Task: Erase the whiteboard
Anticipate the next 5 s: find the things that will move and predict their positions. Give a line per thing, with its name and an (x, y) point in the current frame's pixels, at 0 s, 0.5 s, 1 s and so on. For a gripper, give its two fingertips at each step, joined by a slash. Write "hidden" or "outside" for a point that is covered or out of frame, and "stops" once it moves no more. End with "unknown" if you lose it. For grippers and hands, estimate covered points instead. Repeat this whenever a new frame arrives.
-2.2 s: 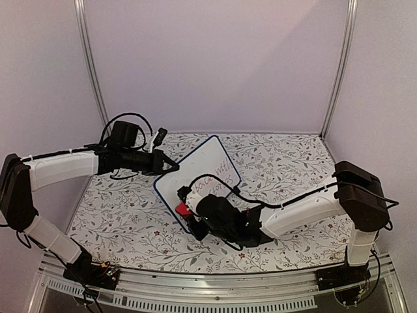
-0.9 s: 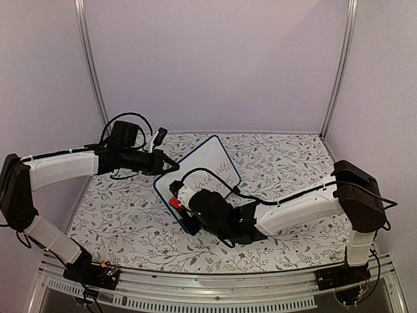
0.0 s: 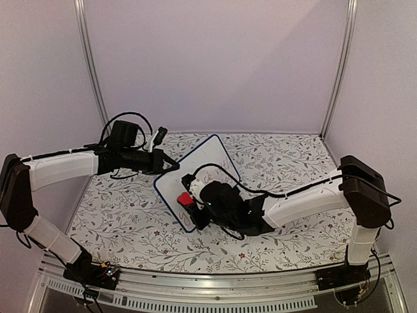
red and black eraser: (187, 203) (188, 201) (192, 204) (191, 200) (188, 192) (196, 200) (195, 199) (194, 196) (198, 200) (194, 198) (194, 199)
robot's right gripper: (186, 206)/(192, 202) (182, 196)/(188, 191) (192, 208)/(197, 204) (194, 210)/(199, 207) (185, 195)/(191, 191) (197, 206)/(203, 202) (197, 206)/(203, 203) (192, 195)/(198, 192) (200, 207)/(205, 203) (189, 197)/(194, 193) (194, 211)/(200, 207)

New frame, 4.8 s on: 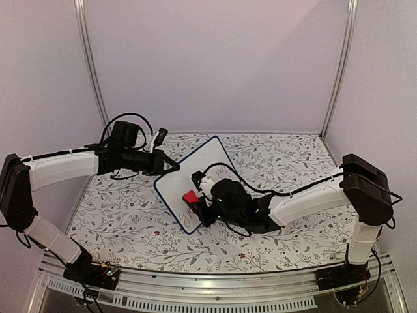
blue-framed whiteboard: (199, 185) (198, 183) (198, 182) (198, 182) (198, 182) (199, 183) (202, 189) (200, 191) (200, 192) (202, 192) (204, 193)
red and black eraser: (193, 201) (196, 196) (201, 194) (209, 201) (205, 196) (207, 195) (231, 187) (233, 182) (225, 181) (209, 185) (206, 189)
robot's left gripper: (178, 168)/(179, 168) (178, 167)/(179, 167) (178, 166)/(178, 166) (178, 166)/(178, 166) (178, 166)/(179, 166) (179, 167)/(179, 166) (182, 171)/(182, 171) (183, 164)/(190, 162) (185, 165)/(194, 163) (190, 168)/(194, 168) (193, 169)/(193, 169)
robot's right gripper: (191, 206)/(196, 202) (195, 210)/(200, 206) (198, 194)/(204, 191) (208, 204)/(214, 201) (204, 198)/(210, 195) (205, 198)/(211, 195) (231, 191)/(237, 188) (230, 185)/(237, 182) (223, 183)/(229, 181) (205, 191)/(212, 187) (203, 194)/(209, 190)

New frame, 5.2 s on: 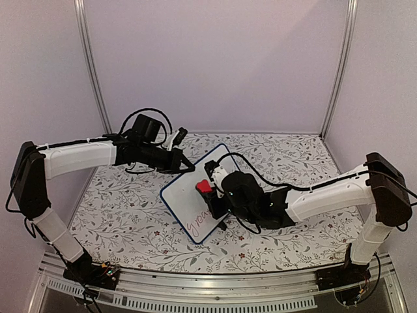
red and black eraser: (205, 190) (207, 194) (211, 200) (215, 205) (214, 199) (212, 192) (213, 194) (218, 202) (221, 208) (220, 202) (215, 187)
robot's right gripper: (203, 195)/(209, 191) (204, 199)/(211, 195) (208, 204)/(215, 201) (213, 209)/(219, 206) (213, 207)/(219, 203) (209, 191)/(215, 188) (211, 198)/(217, 195) (214, 205)/(220, 202) (219, 212)/(225, 209) (219, 205)/(225, 202) (213, 190)/(219, 188)

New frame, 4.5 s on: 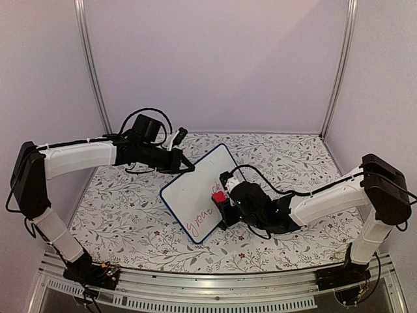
red and black eraser: (220, 202) (215, 187) (215, 186) (219, 190) (222, 195) (226, 199) (225, 197) (222, 194) (220, 192) (222, 194) (225, 198)
robot's right gripper: (219, 204)/(225, 201) (213, 189)/(219, 187) (213, 189)/(219, 187) (217, 195)/(223, 193) (221, 200)/(227, 198) (224, 203)/(230, 201) (224, 202)/(230, 200) (220, 197)/(226, 194) (218, 195)/(224, 192) (220, 197)/(226, 195) (223, 202)/(229, 199)

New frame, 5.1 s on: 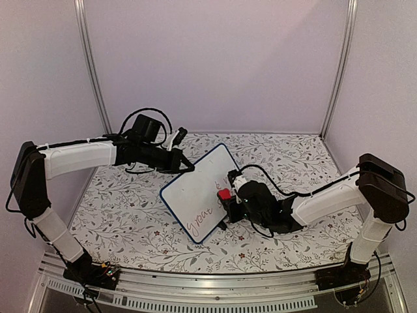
red and black eraser: (225, 198) (224, 190) (223, 183) (219, 183) (215, 192) (218, 196) (222, 195) (226, 188) (227, 193) (229, 193) (231, 183)
robot's right gripper: (224, 202)/(229, 199) (223, 198)/(229, 195) (220, 184)/(226, 182) (217, 184)/(223, 182) (212, 198)/(218, 195) (218, 203)/(224, 201) (222, 194)/(228, 192) (223, 190)/(229, 188) (224, 199)/(229, 197) (225, 200)/(231, 198) (229, 185)/(235, 184)

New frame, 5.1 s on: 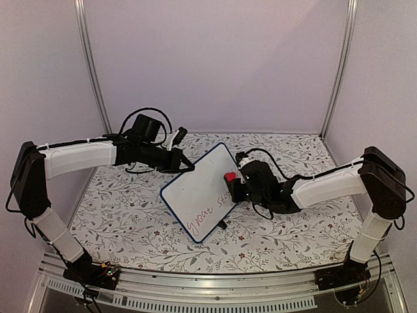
red and black eraser: (231, 181) (231, 180) (235, 189) (230, 182) (229, 180) (236, 188) (235, 173) (239, 180) (241, 185) (234, 174) (240, 184)
robot's right gripper: (229, 184)/(236, 183) (228, 183)/(234, 182) (232, 193)/(237, 192) (228, 187)/(233, 186) (226, 182)/(232, 180) (235, 192)/(241, 191) (234, 174)/(240, 173) (236, 181)/(242, 180) (239, 191)/(245, 190) (229, 174)/(235, 173) (236, 187)/(242, 185)

